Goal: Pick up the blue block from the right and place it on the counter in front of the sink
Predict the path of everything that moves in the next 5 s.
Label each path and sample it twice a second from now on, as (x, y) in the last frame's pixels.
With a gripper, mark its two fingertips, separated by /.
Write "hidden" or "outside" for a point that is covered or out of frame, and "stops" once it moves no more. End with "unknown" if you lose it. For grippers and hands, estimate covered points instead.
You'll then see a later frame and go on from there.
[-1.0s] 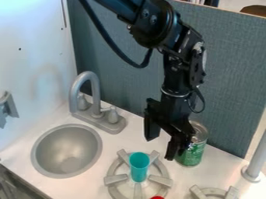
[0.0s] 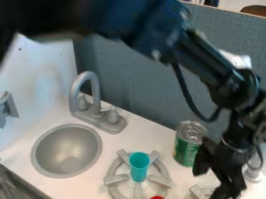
blue block: hidden hidden hidden hidden hidden hidden hidden (207, 197) (167, 194) (118, 181) (100, 181)
black robot gripper: (197, 174)/(214, 197) (199, 183)/(219, 197) (197, 189)/(218, 197) (198, 192)/(218, 197) (200, 195)/(217, 197) (201, 197)/(217, 197) (203, 197)/(217, 197) (197, 197)/(212, 197) (155, 194)/(172, 197) (106, 180)/(122, 192) (87, 179)/(103, 192)

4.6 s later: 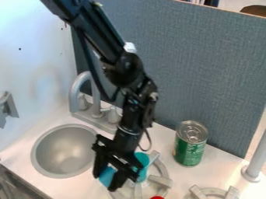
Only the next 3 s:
blue block: (108, 177) (97, 182) (86, 187) (78, 190) (81, 190) stops
black robot gripper: (96, 177)/(112, 190) (85, 180)/(100, 192) (74, 184)/(89, 195) (65, 187)/(81, 197) (77, 183)/(96, 197) (112, 177)/(133, 194) (145, 197)/(169, 197)

